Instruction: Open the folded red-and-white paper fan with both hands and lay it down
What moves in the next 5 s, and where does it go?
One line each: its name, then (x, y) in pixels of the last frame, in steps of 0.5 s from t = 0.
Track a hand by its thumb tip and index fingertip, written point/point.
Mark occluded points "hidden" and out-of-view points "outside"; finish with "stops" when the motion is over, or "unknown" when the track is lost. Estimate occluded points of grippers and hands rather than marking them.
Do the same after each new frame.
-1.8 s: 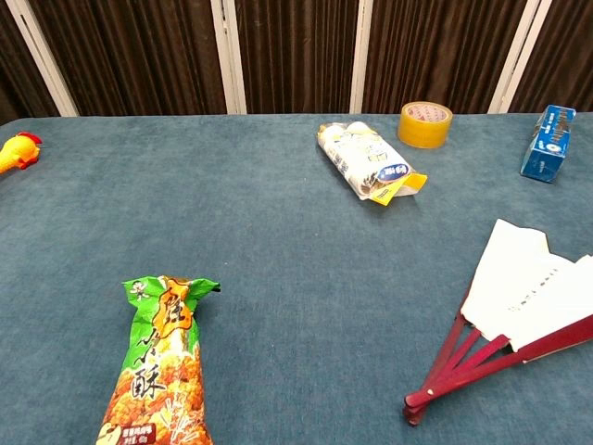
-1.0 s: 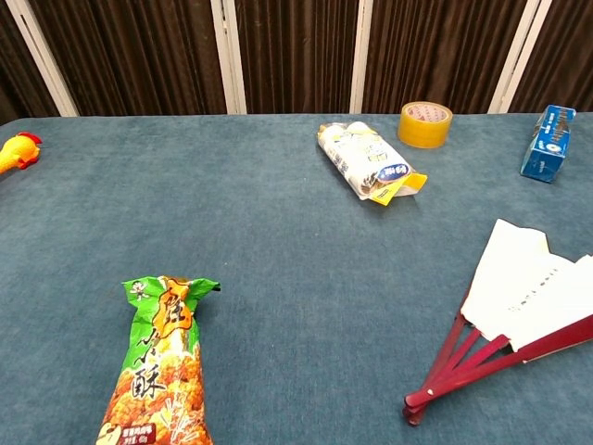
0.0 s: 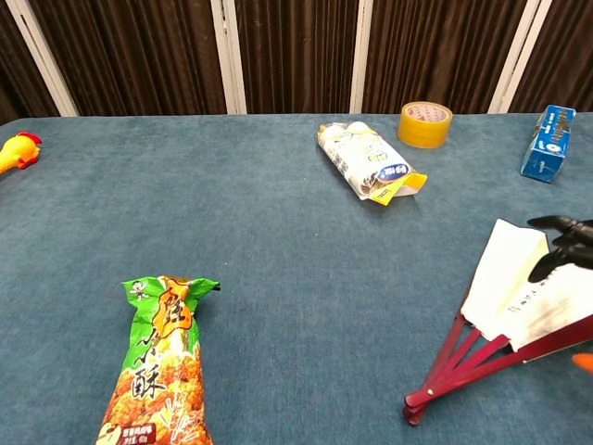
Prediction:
red-and-white paper folding fan: (519, 309) (519, 309) (519, 309) (518, 308) (517, 305) (515, 290) (505, 241) (480, 166) (443, 108) (366, 71) (283, 63)
right robot hand: (574, 358)/(531, 280) (557, 378)/(523, 315) (548, 369)/(531, 326) (538, 360)/(535, 333) (532, 348)/(534, 327) (533, 320)/(536, 302) (528, 244)/(532, 231) (505, 147)/(509, 129) (462, 65)/(468, 44) (378, 9)/(386, 2) outside

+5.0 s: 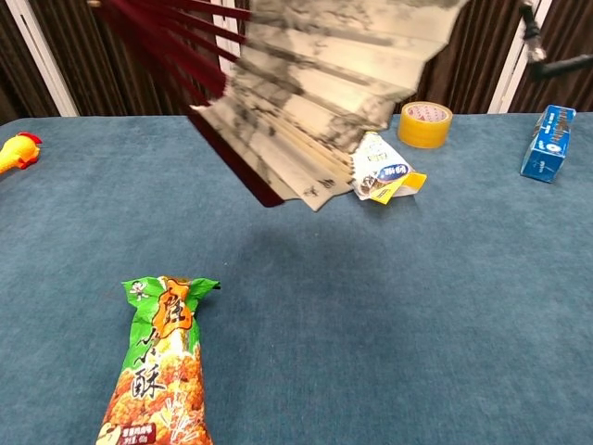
red-and-white paper folding fan: (283, 63) (196, 68) (187, 62) (194, 63) (212, 65) (228, 62) (237, 48) (264, 53) (291, 86) (336, 152) (372, 180)
left robot hand: outside (56, 192)/(65, 102) (109, 189)/(118, 125) (142, 176)/(142, 146) (124, 152)/(116, 132) (79, 117)/(68, 94) (18, 61)/(13, 37) (35, 55)/(31, 31) (76, 76)/(76, 51) (106, 112)/(108, 30) (62, 129)/(41, 0)
right robot hand: outside outside outside outside outside outside outside outside (436, 58)/(443, 39) (459, 117)/(452, 99) (497, 156)/(484, 104)

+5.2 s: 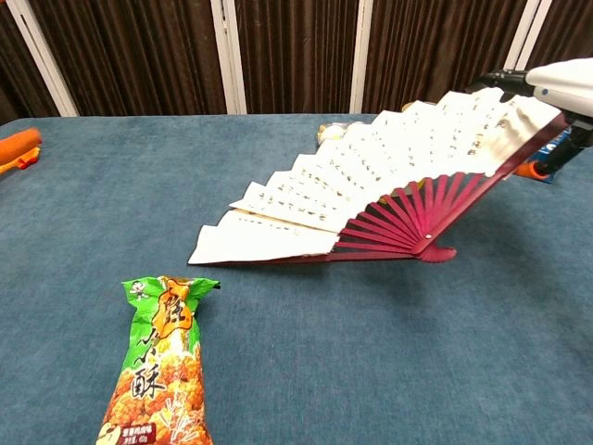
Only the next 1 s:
red-and-white paper folding fan: (385, 187) (431, 184) (417, 221)
right robot hand: (513, 170)/(502, 101) (570, 146)/(555, 84) (591, 158)/(535, 91)

